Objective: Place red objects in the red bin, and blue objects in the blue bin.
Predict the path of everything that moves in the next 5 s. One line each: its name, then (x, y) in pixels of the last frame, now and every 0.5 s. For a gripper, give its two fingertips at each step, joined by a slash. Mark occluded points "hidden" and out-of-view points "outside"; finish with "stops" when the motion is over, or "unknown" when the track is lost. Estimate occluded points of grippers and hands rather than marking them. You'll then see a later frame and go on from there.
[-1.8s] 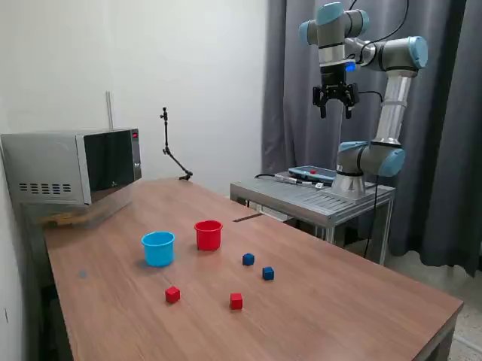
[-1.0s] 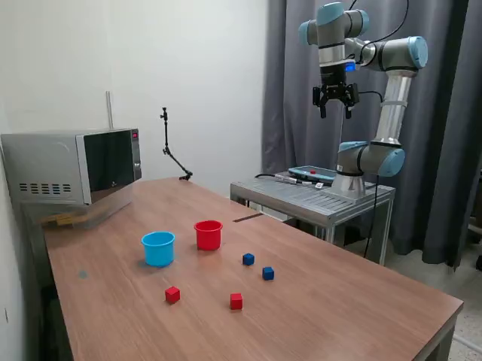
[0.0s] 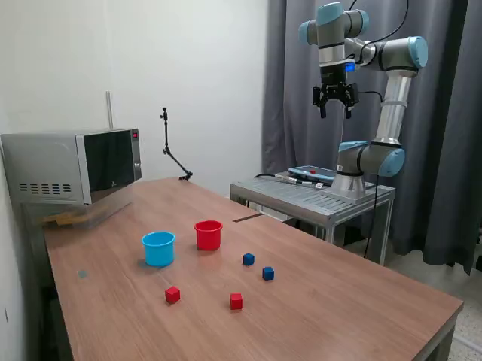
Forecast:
gripper: (326, 117)/(349, 118) (326, 117)/(349, 118) (326, 117)/(349, 118) (326, 117)/(349, 118) (326, 117)/(349, 118) (325, 116)/(348, 117) (311, 112)/(332, 113) (283, 121)/(302, 122) (266, 136)/(284, 139) (253, 154)/(270, 159) (252, 172)/(272, 178)

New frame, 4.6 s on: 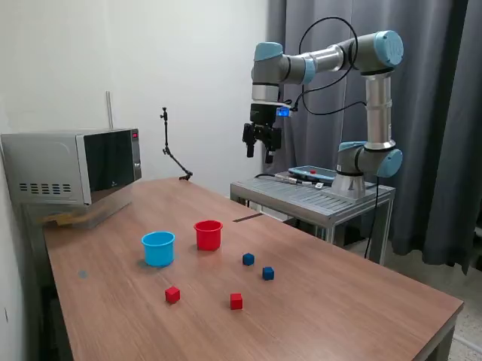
gripper: (251, 157)/(269, 163) (252, 176)/(274, 182) (254, 192)/(278, 199) (249, 205)/(273, 212) (249, 217)/(272, 225) (246, 226)/(268, 234) (243, 234)/(264, 242) (242, 242)/(263, 250) (242, 248)/(263, 256) (240, 251)/(261, 260) (249, 260)/(249, 260)

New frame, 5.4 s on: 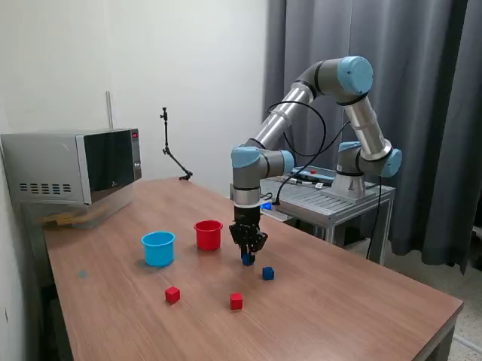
blue cube: (248, 259) (245, 252) (241, 244) (232, 229) (223, 215) (212, 202) (200, 190) (183, 192) (171, 199) (165, 208) (163, 220)
gripper: (248, 259)/(248, 259) (245, 255)/(245, 255) (242, 244)/(242, 244) (237, 230)/(237, 230) (225, 215)/(225, 215) (214, 202)/(214, 202) (200, 191)/(200, 191) (183, 191)/(183, 191) (170, 198)/(170, 198) (164, 207)/(164, 207) (162, 220)/(162, 220)

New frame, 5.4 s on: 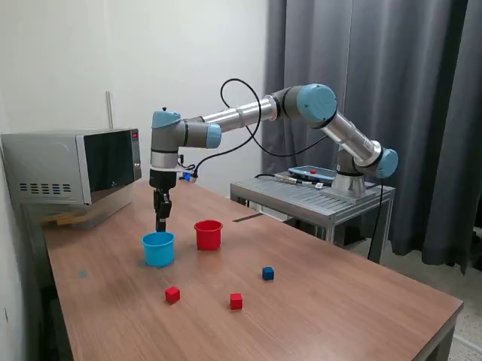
gripper: (160, 226)/(160, 226) (160, 229)/(160, 229) (158, 220)/(164, 231) (159, 219)/(165, 229) (164, 209)/(170, 219) (178, 201)/(187, 210) (193, 193)/(203, 201) (209, 189)/(220, 197) (226, 188)/(235, 197) (248, 190)/(257, 198) (266, 200)/(277, 210)

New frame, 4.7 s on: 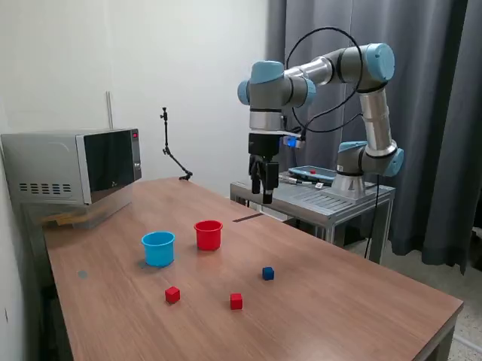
gripper: (257, 194)/(268, 203) (269, 203)/(281, 214) (273, 215)/(286, 226) (276, 227)/(288, 238) (276, 242)/(288, 255) (273, 254)/(285, 268) (262, 256)/(273, 270) (260, 260)/(271, 275) (263, 262)/(275, 277) (263, 263)/(275, 278) (268, 275)/(268, 275)

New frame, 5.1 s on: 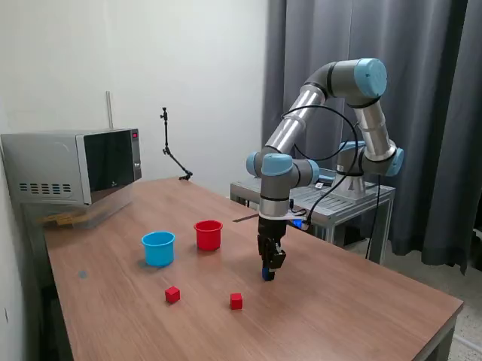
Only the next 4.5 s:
blue cube: (268, 274) (267, 273) (267, 263) (259, 248) (251, 233) (238, 218) (217, 206) (194, 198) (177, 196) (165, 199)
gripper: (268, 275)/(268, 275) (268, 275)/(268, 275) (268, 265)/(268, 265) (264, 250)/(264, 250) (249, 235)/(249, 235) (239, 221)/(239, 221) (216, 208)/(216, 208) (193, 201)/(193, 201) (177, 199)/(177, 199) (165, 201)/(165, 201)

